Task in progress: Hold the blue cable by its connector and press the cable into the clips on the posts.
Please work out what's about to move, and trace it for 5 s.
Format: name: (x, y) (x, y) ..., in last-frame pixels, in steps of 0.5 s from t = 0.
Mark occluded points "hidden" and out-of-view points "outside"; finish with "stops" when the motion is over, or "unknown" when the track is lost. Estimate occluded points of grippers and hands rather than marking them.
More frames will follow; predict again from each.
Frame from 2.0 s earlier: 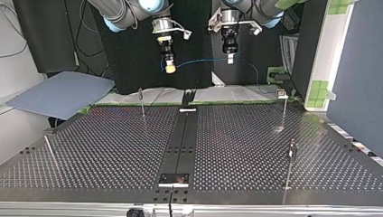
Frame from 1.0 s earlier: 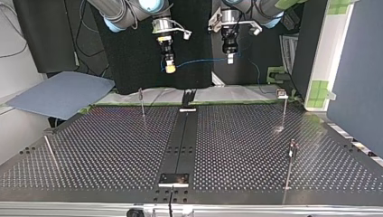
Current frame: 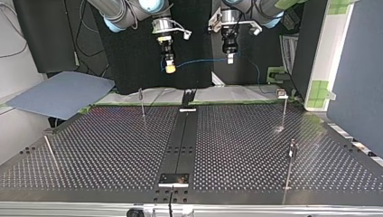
robot's left gripper: (230, 62) (230, 62) (230, 62) (230, 62) (230, 62) (230, 62) (230, 62) (231, 62) (231, 62) (238, 56) (239, 58)
robot's right gripper: (171, 69) (171, 69) (171, 69) (171, 69) (171, 69) (171, 69) (171, 69) (175, 65) (177, 60) stops

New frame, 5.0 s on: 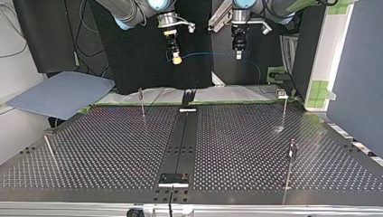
blue cable: (220, 54) (220, 65) (221, 75) (224, 82) (230, 89) (238, 95) (247, 103) (257, 110) (263, 121) (264, 127) (265, 128)
robot's left gripper: (239, 58) (232, 71) (243, 80) (253, 85) (269, 97) (281, 104) (290, 110) (309, 125) (320, 137) (317, 145) (319, 153)
robot's right gripper: (177, 60) (178, 69) (176, 78) (175, 92) (172, 95) (177, 100) (186, 104) (193, 106) (198, 117) (199, 119) (201, 119)

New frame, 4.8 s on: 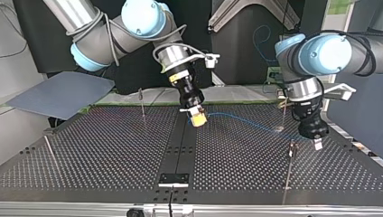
blue cable: (265, 128) (266, 130) (267, 132) (267, 134) (269, 142) (270, 149) (270, 152) (271, 152) (272, 153) (272, 155) (271, 156)
robot's left gripper: (319, 148) (324, 158) (317, 159) (323, 169) (331, 174) (328, 183) (324, 181) (320, 178) (322, 173) (311, 157) (303, 139)
robot's right gripper: (200, 118) (201, 119) (199, 122) (197, 128) (187, 138) (189, 146) (181, 153) stops

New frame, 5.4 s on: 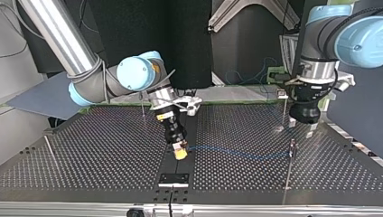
robot's left gripper: (302, 130) (298, 127) (296, 131) (294, 131) (294, 130) (298, 128) (302, 125) (296, 128) (278, 139) (271, 142) (270, 150)

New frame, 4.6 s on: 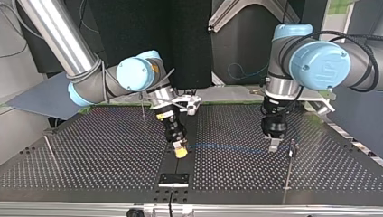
blue cable: (270, 152) (270, 152) (270, 153) (270, 155) (270, 156) (270, 157) (267, 150) (263, 140) (259, 131) (254, 126) (250, 123)
robot's left gripper: (271, 143) (269, 152) (272, 159) (273, 168) (272, 166) (272, 165) (266, 157) (245, 142) (220, 120) (211, 102) (202, 95)
robot's right gripper: (183, 149) (183, 149) (183, 149) (182, 149) (182, 149) (183, 149) (182, 142) (176, 127) (169, 114) (161, 105) (150, 95)

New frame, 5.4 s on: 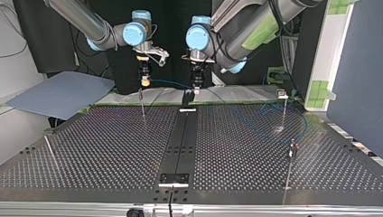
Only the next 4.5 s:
blue cable: (247, 122) (242, 123) (239, 122) (233, 120) (230, 119) (228, 118) (227, 119) (224, 119) (222, 120) (220, 120)
robot's left gripper: (197, 93) (188, 92) (185, 92) (175, 86) (172, 81) (171, 81) (170, 83) (166, 83) (161, 87) (161, 89)
robot's right gripper: (147, 81) (137, 68) (132, 68) (123, 71) (116, 76) (113, 79) (113, 80) (110, 84) (105, 86) (103, 87)

